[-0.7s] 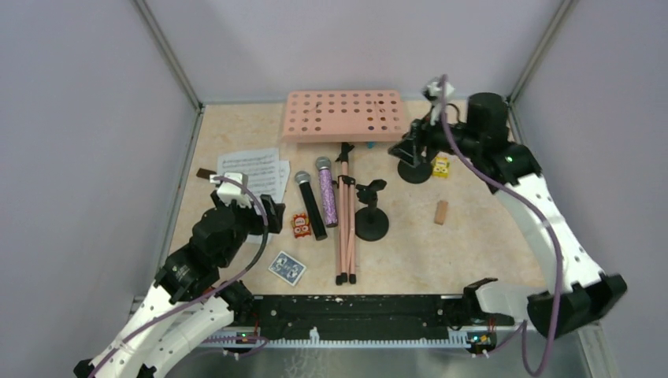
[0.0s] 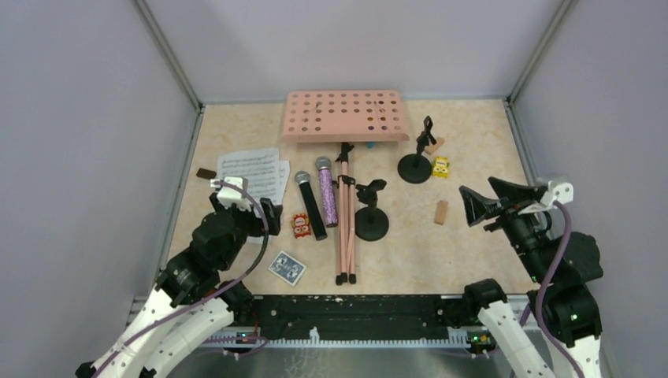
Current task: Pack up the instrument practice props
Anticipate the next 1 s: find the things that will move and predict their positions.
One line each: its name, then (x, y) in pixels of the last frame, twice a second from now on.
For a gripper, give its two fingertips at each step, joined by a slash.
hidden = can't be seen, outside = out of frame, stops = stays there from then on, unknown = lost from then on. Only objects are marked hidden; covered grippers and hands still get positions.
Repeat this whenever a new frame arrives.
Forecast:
robot's right gripper: (463, 183)/(488, 176) (481, 196)/(507, 198) (481, 201)/(506, 203)

